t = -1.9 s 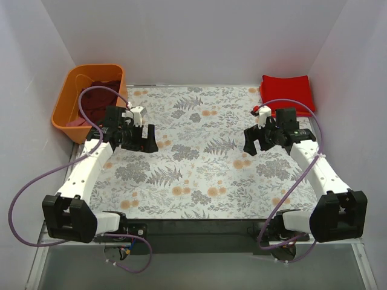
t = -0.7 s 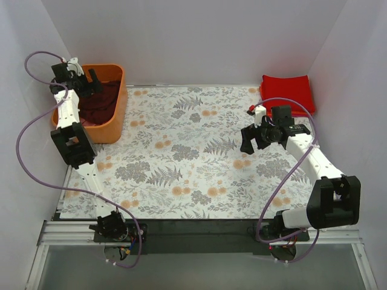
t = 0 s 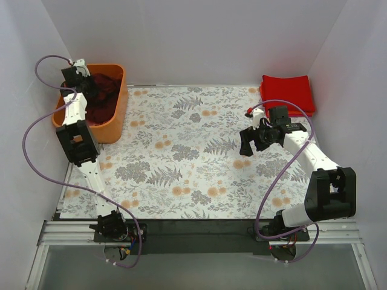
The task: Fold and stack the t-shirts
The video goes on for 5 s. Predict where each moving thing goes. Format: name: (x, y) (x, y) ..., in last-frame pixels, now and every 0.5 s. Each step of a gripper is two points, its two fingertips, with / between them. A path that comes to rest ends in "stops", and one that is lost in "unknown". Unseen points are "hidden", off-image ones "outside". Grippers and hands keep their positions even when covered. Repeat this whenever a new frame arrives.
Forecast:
dark maroon t-shirt: (100, 100) (82, 66) (117, 49) (168, 107) (191, 138) (191, 138) (191, 138) (200, 134) (199, 149) (196, 154) (195, 155)
robot's left gripper: (102, 87)/(102, 86) (62, 25)/(62, 24) outside (145, 67)/(145, 55) (153, 128)/(160, 118) (169, 130)/(182, 124) (183, 129)/(198, 127) (193, 116)/(193, 116) (140, 159)/(151, 160) (141, 148)/(151, 145) (162, 124)/(172, 121)
robot's right gripper: (240, 152)/(255, 144) (240, 152)/(254, 143) (240, 151)/(254, 142) (249, 144)/(264, 136) (247, 148)/(261, 139) (241, 136)/(252, 127) (239, 137)/(248, 129) (254, 129)/(254, 129) (271, 153)/(271, 153) (271, 170)/(271, 170) (271, 170)/(271, 170)

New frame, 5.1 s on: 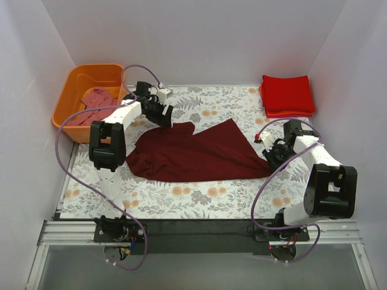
dark maroon t-shirt: (195, 155) (195, 155) (200, 158) stops
robot's left gripper: (164, 126)/(175, 123) (173, 130)/(173, 130) (166, 151)/(167, 152) (151, 174)/(159, 174) (154, 167)/(158, 165) (154, 173)/(159, 170) (160, 173)/(164, 171) (160, 171)/(163, 170) (161, 165)/(166, 163) (160, 170)/(164, 168) (161, 170)/(163, 169)
robot's right gripper: (271, 170)/(271, 170) (271, 166)/(271, 166) (273, 169)/(273, 169) (275, 177)/(275, 177) stops

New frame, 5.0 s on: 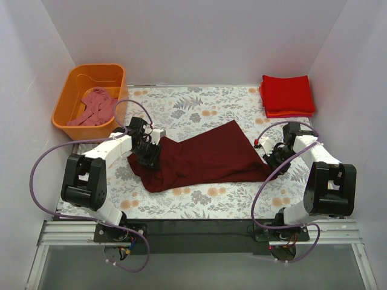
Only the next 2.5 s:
robot's left gripper: (160, 171)/(163, 169) (160, 160)/(160, 160) (159, 153)/(159, 153) (153, 205)/(153, 205) (149, 209)/(149, 209) (154, 202)/(154, 202)
robot's right gripper: (273, 175)/(273, 175) (271, 168)/(274, 164) (272, 165)/(276, 161) (271, 163)/(276, 159) (269, 165)/(274, 161) (271, 166)/(271, 166)

